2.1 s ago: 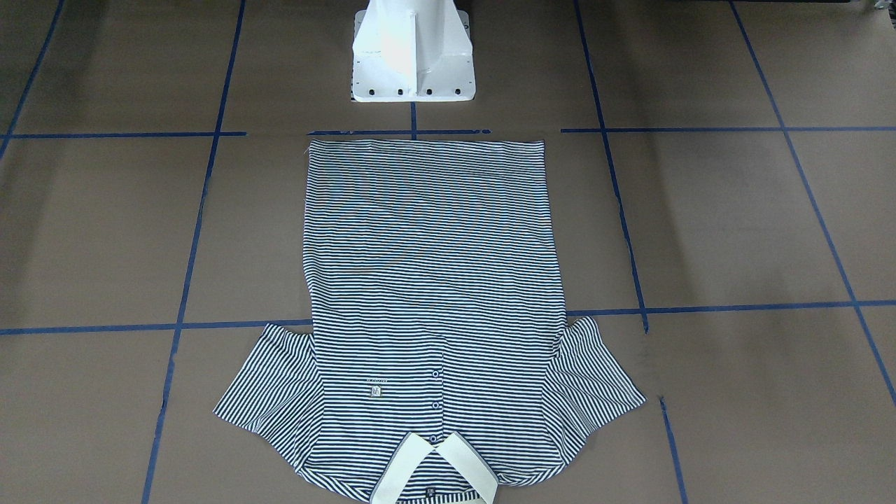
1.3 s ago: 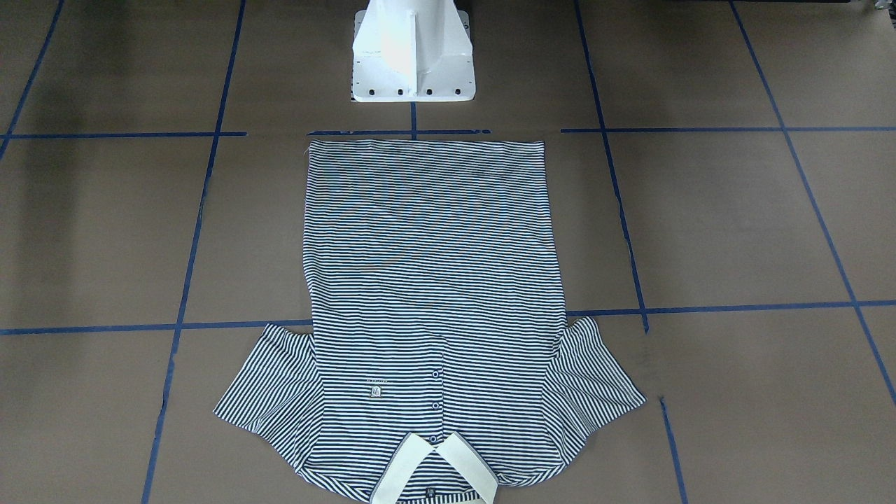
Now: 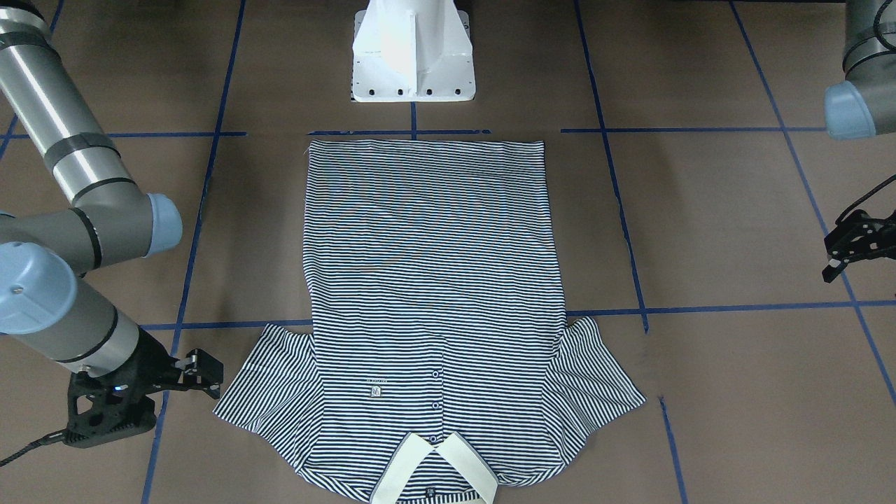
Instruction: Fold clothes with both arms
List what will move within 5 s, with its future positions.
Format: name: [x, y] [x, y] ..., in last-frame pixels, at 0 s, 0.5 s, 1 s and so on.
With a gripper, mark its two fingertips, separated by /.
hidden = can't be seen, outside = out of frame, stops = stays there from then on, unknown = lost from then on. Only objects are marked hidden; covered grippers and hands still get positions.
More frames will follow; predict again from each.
robot's left gripper: outside/[829, 279] [894, 307]/[825, 287] [894, 306]/[825, 287] [893, 308]/[824, 289] [893, 309]/[824, 290] [893, 311]/[824, 293] [893, 312]/[825, 294] [892, 311]/[825, 294] [864, 315]/[798, 300] [728, 334]/[672, 334] [678, 376]/[627, 384]
robot's right gripper: [213, 393]/[152, 410] [248, 408]/[189, 425] [247, 409]/[192, 425] [245, 409]/[198, 422] [231, 415]/[222, 417] [257, 395]/[255, 396] [323, 373]/[322, 374] [369, 392]/[366, 393] [390, 386]/[350, 396] [384, 332]/[324, 336] [335, 300]/[276, 302]

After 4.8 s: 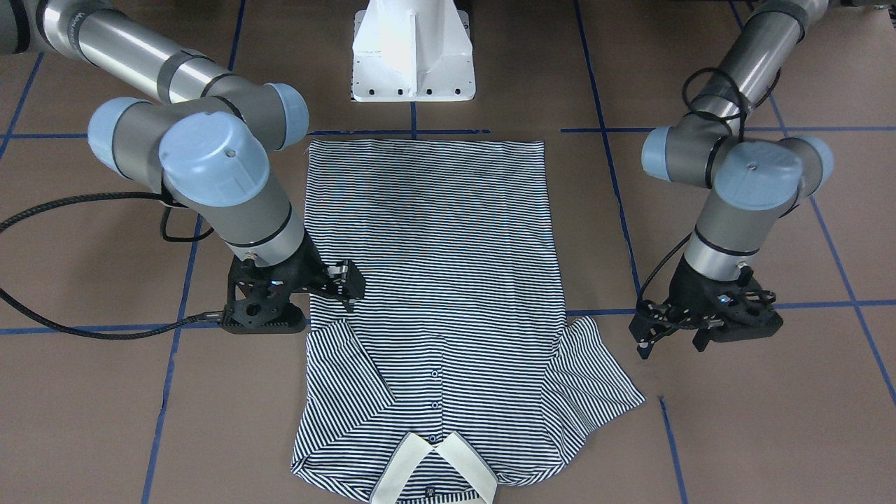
robot's left gripper: [691, 355]/[639, 362] [666, 389]/[616, 398] [660, 396]/[612, 404] [658, 398]/[616, 405] [653, 399]/[617, 405] [628, 405]/[626, 405] [603, 405]/[601, 405] [531, 380]/[530, 381] [492, 382]/[490, 383] [496, 398]/[495, 399] [506, 392]/[468, 399]
robot's right gripper: [347, 305]/[287, 307] [320, 301]/[260, 302] [271, 314]/[209, 317] [261, 318]/[199, 321] [262, 318]/[199, 321] [265, 318]/[203, 320] [262, 319]/[200, 322] [253, 319]/[191, 322] stops

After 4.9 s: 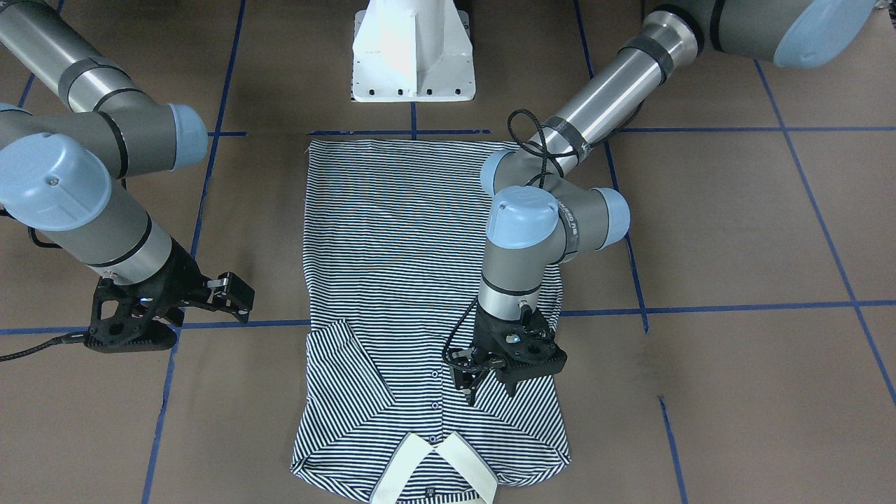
robot's left gripper: [503, 396]/[475, 402] [530, 349]/[477, 350] [572, 272]/[518, 266] [584, 224]/[531, 213] [581, 221]/[528, 210] [579, 220]/[526, 209] [580, 221]/[527, 210] [579, 224]/[527, 215] [568, 197]/[521, 197] [554, 153]/[514, 159] [549, 145]/[511, 153]
robot's right gripper: [247, 319]/[186, 323] [252, 301]/[194, 306] [290, 223]/[239, 224] [339, 161]/[296, 157] [333, 155]/[291, 149] [330, 154]/[290, 149] [321, 154]/[307, 151] [317, 148]/[316, 148] stops

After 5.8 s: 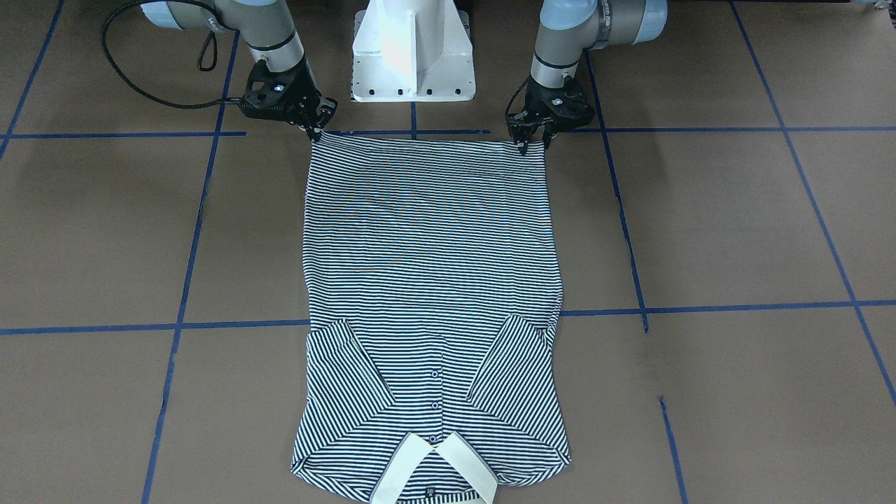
striped polo shirt with white collar: [431, 325] [431, 325] [426, 295] [421, 262] [416, 233] [417, 262] [418, 292] [420, 301] [422, 307] stops
robot's left gripper: [544, 148]/[520, 154] [529, 149]/[528, 149] [522, 126]/[521, 126] [512, 69]/[511, 69] [513, 44]/[512, 44] [518, 89]/[517, 89] [552, 177]/[551, 177] [564, 245]/[563, 245] [582, 319]/[581, 319] [586, 341]/[585, 341] [576, 342]/[575, 342]
robot's right gripper: [318, 141]/[317, 141] [317, 141]/[316, 141] [311, 129]/[310, 129] [289, 77]/[288, 77] [284, 77]/[284, 77] [278, 143]/[278, 143] [276, 227]/[275, 228] [269, 312]/[268, 312] [282, 369]/[281, 369] [276, 383]/[275, 383] [280, 383]/[279, 383]

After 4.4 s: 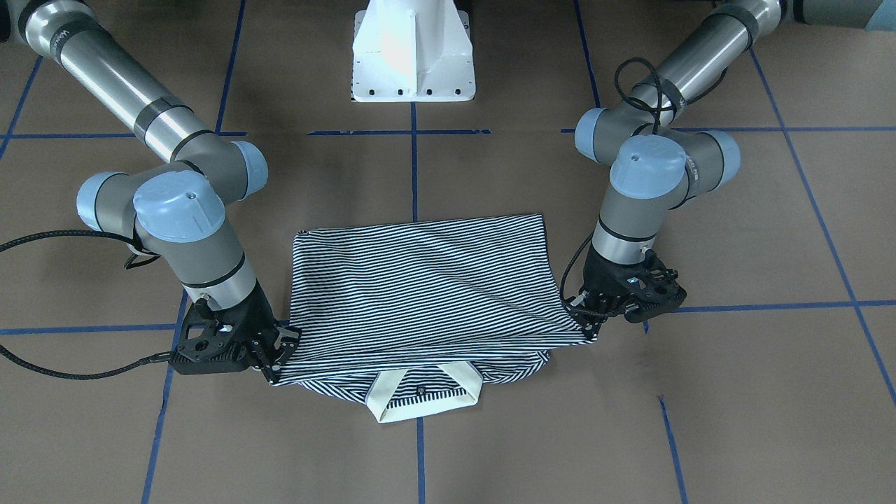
striped polo shirt with white collar: [423, 311] [423, 311] [423, 311] [423, 311] [423, 311] [423, 311] [423, 311] [423, 311] [422, 310] [416, 301] [394, 264]
robot's left gripper: [588, 338]/[587, 339] [577, 342]/[576, 342] [577, 341]/[571, 343] [593, 325]/[549, 337] [590, 300]/[543, 311] [589, 288]/[542, 299] [587, 287]/[541, 298] [586, 287]/[540, 298] [585, 287]/[539, 297] [583, 286]/[537, 296] [580, 282]/[533, 291]
robot's right gripper: [277, 381]/[276, 382] [280, 383]/[278, 384] [282, 382]/[276, 382] [309, 366]/[258, 370] [312, 291]/[263, 291] [327, 253]/[281, 251] [335, 243]/[290, 242] [335, 241]/[292, 240] [319, 244]/[303, 243] [315, 237]/[312, 237] [313, 170]/[311, 170]

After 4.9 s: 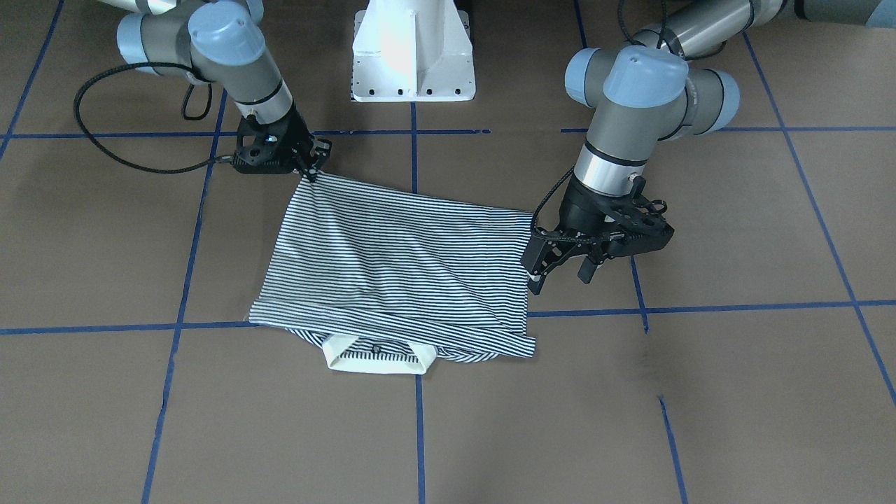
striped polo shirt with white collar: [400, 276] [363, 206] [354, 191] [349, 183] [346, 178] [346, 178] [346, 178] [346, 178] [352, 182] [361, 188] [365, 192]
robot's left gripper: [581, 282]/[534, 292] [569, 274]/[522, 282] [551, 259]/[505, 265] [511, 186]/[469, 196] [485, 141]/[449, 156] [486, 138]/[451, 154] [487, 140]/[453, 156] [488, 147]/[459, 162] [476, 154]/[470, 157] [480, 163]/[478, 164] [506, 212]/[505, 212]
robot's right gripper: [313, 187]/[311, 187] [304, 108]/[301, 108] [295, 79]/[283, 79] [327, 87]/[283, 86] [331, 104]/[285, 105] [332, 106]/[285, 107] [334, 106]/[287, 107] [334, 106]/[287, 107] [333, 106]/[286, 107] [331, 108]/[284, 108] [326, 118]/[280, 117]

